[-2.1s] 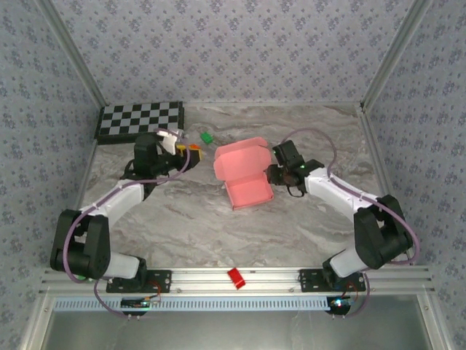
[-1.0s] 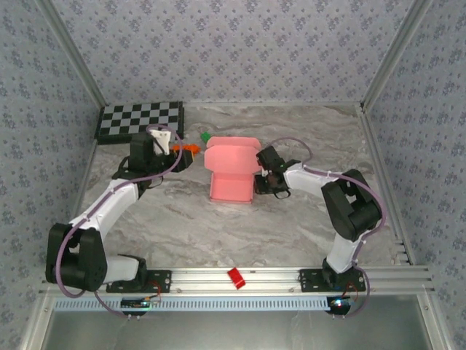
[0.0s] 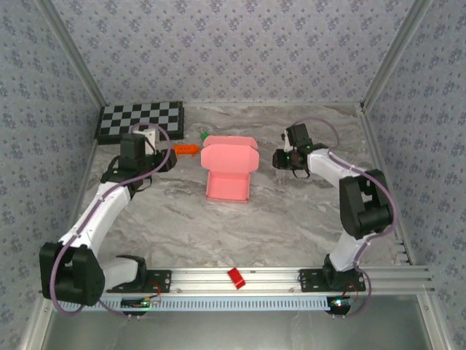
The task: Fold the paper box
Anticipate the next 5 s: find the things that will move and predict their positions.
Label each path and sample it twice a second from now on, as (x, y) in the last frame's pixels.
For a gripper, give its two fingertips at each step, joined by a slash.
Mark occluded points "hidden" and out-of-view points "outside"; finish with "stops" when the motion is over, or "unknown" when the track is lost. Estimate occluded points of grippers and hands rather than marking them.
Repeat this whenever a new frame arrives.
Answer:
pink paper box: (229, 168) (229, 168) (227, 169) (218, 173) (213, 171) stops
key with blue tag: hidden hidden hidden hidden (242, 146) (242, 146) (242, 146) (242, 146) (243, 147) (243, 151) (260, 156)
robot's right gripper: (276, 162)/(282, 162) (263, 147)/(267, 148) (246, 146)/(249, 147) (230, 146)/(234, 147) (244, 142)/(249, 142) (247, 138)/(253, 140) (244, 137)/(250, 139) (244, 138)/(249, 140) (245, 139)/(247, 140) (246, 144)/(247, 144) (264, 151)/(264, 151)

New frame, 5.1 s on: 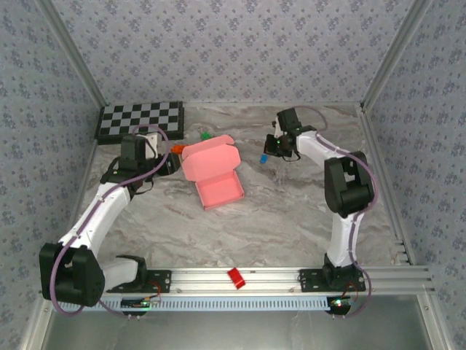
pink paper box: (213, 171) (213, 171) (213, 171) (213, 171) (214, 171) (214, 171) (214, 171) (216, 171) (221, 171) stops
key with blue tag: (264, 157) (247, 168) (231, 178) (215, 189) (217, 189) (220, 189) (222, 190) (222, 190) (227, 190) stops
robot's left gripper: (164, 162)/(176, 160) (165, 162)/(177, 159) (165, 162)/(177, 160) (165, 162)/(177, 160) (166, 163)/(178, 160) (171, 167)/(183, 164) (179, 167)/(189, 165) (189, 159)/(194, 158) (192, 159)/(201, 157) (186, 181)/(197, 179) (199, 191)/(207, 188)
robot's right gripper: (267, 151)/(268, 151) (268, 154)/(268, 154) (235, 171)/(235, 171) (216, 182)/(216, 182) (223, 181)/(226, 181) (223, 173)/(232, 170) (241, 157)/(250, 155) (248, 159)/(258, 158) (254, 172)/(264, 172) (246, 179)/(255, 178) (244, 180)/(251, 180)

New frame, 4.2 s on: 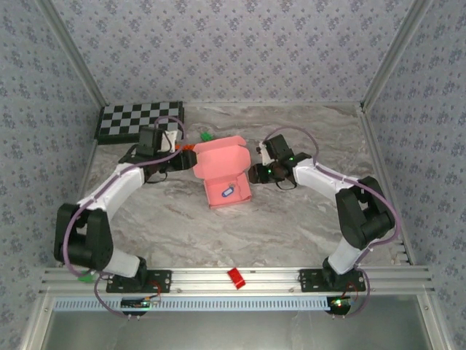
robot's left gripper: (184, 161)/(195, 159) (194, 189)/(203, 186) (202, 190)/(209, 188) (204, 192)/(210, 190) (205, 192)/(210, 191) (206, 192)/(211, 191) (206, 192)/(211, 191) (206, 193)/(211, 191) (207, 189)/(213, 187) (205, 188)/(214, 185) (190, 169)/(201, 167)
robot's right gripper: (252, 177)/(262, 176) (245, 182)/(253, 181) (243, 179)/(249, 179) (245, 180)/(249, 180) (247, 179)/(248, 179) (247, 179)/(248, 179) (247, 179)/(248, 179) (247, 180)/(248, 179) (247, 183)/(251, 182) (247, 179)/(254, 177) (253, 164)/(262, 162)

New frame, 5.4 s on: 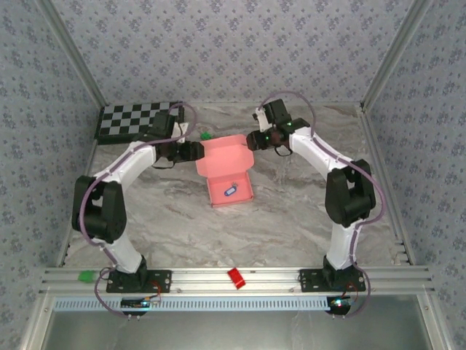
pink paper box: (226, 170) (226, 170) (226, 170) (226, 170) (226, 169) (232, 167) (232, 168) (233, 169) (236, 164) (241, 157) (243, 156)
key with blue tag: (231, 190) (231, 190) (231, 190) (231, 190) (231, 190) (236, 188) (236, 189) (237, 190) (238, 185) (242, 177) (243, 176)
robot's left gripper: (190, 156)/(202, 154) (196, 156)/(205, 153) (198, 158)/(206, 156) (198, 158)/(204, 157) (199, 159)/(201, 158) (204, 155)/(206, 154) (204, 153)/(209, 152) (207, 156)/(211, 155) (213, 150)/(213, 150) (221, 138)/(222, 138) (224, 140)/(226, 140)
robot's right gripper: (251, 144)/(262, 141) (245, 147)/(254, 145) (245, 149)/(252, 148) (245, 150)/(250, 149) (247, 150)/(249, 150) (251, 148)/(252, 147) (252, 150)/(253, 149) (252, 149)/(253, 149) (257, 148)/(257, 148) (265, 140)/(265, 140) (267, 143)/(268, 143)

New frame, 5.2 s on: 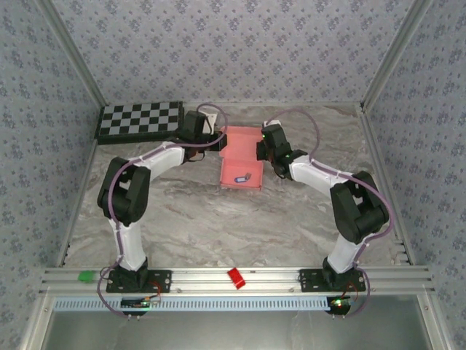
pink paper box: (242, 157) (242, 158) (241, 158) (241, 159) (240, 162) (240, 166) stops
key with blue tag: (242, 178) (243, 179) (243, 180) (243, 181) (242, 183) (242, 186) (242, 189) stops
robot's left gripper: (223, 139)/(225, 139) (219, 140)/(222, 140) (219, 141)/(221, 141) (219, 143)/(220, 143) (218, 145)/(218, 145) (218, 150)/(218, 150) (217, 154)/(217, 154) (215, 156)/(217, 156) (207, 159)/(219, 159) (194, 146)/(207, 147) (204, 151)/(216, 152)
robot's right gripper: (266, 144)/(267, 144) (266, 144)/(269, 144) (264, 145)/(266, 145) (262, 146)/(262, 146) (260, 149)/(260, 149) (259, 155)/(259, 155) (259, 159)/(260, 159) (258, 160)/(259, 160) (254, 159)/(267, 156) (258, 147)/(270, 142) (256, 153)/(266, 150)

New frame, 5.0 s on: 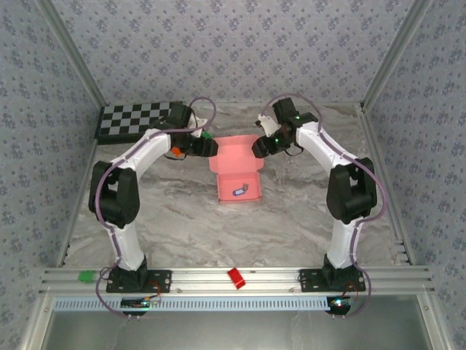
pink paper box: (237, 168) (237, 168) (237, 168) (239, 162) (241, 157) (243, 158) (244, 159) (243, 160) (243, 161) stops
key with blue tag: (240, 190) (240, 190) (240, 190) (241, 183) (243, 177) (246, 179) (246, 179) (245, 180) stops
robot's left gripper: (204, 152)/(215, 152) (210, 151)/(218, 151) (212, 153)/(215, 153) (215, 149)/(215, 149) (219, 141)/(219, 141) (221, 142)/(221, 142) (222, 142)/(222, 142) (222, 143)/(222, 143) (222, 145)/(222, 145) stops
robot's right gripper: (256, 153)/(266, 150) (256, 152)/(263, 150) (257, 152)/(260, 151) (259, 150)/(260, 150) (263, 143)/(263, 143) (266, 144)/(266, 144) (266, 146)/(266, 146) (265, 146)/(266, 146) (263, 148)/(266, 148) stops

